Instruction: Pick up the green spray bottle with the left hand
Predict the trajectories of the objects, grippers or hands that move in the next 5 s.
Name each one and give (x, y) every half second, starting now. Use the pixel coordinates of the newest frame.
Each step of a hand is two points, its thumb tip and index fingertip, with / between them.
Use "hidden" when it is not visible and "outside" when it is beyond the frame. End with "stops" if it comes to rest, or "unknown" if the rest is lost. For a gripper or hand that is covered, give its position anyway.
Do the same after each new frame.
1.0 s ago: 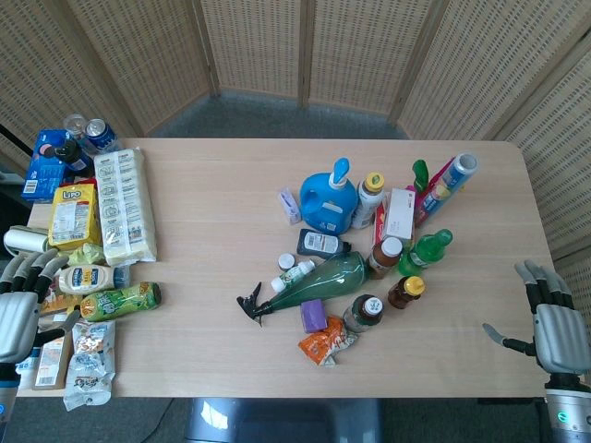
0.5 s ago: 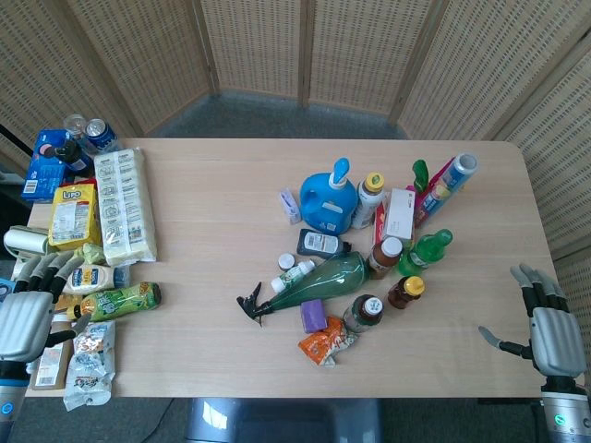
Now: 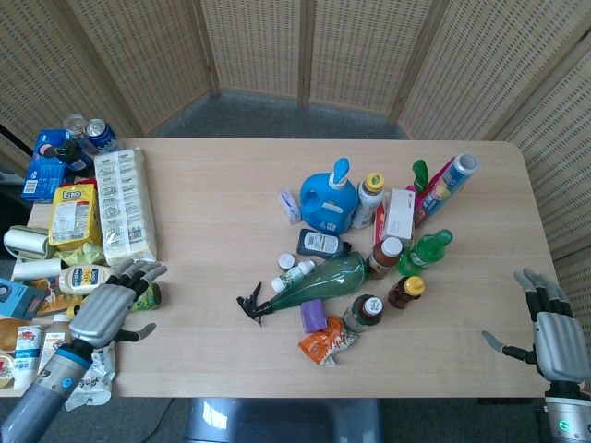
left robot hand: (154, 325)/(166, 269) (235, 348)/(260, 293) (257, 341)/(277, 290) (264, 320)/(279, 270) (260, 308)/(272, 253) (266, 341)/(286, 285) (270, 368)/(294, 314) (253, 348)/(270, 295) (235, 327)/(246, 272) (258, 330)/(269, 276) (273, 332)/(283, 280)

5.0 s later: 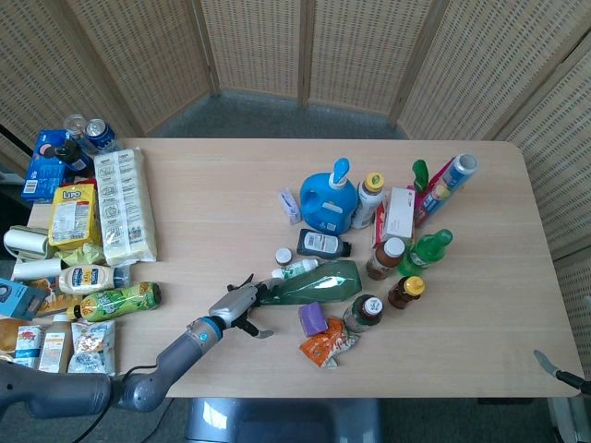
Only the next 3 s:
green spray bottle: (305, 287) (307, 288) (307, 288) (308, 289) (306, 286) (292, 263) (280, 241)
small white-capped jar: (284, 257) (284, 255) (284, 253) (284, 251) (283, 249) (282, 244) hidden
left robot hand: (273, 332)/(283, 280) (282, 325)/(291, 275) (279, 319)/(289, 272) (280, 317)/(291, 276) (279, 310)/(289, 279) (261, 292)/(269, 258) (249, 270)/(254, 236)

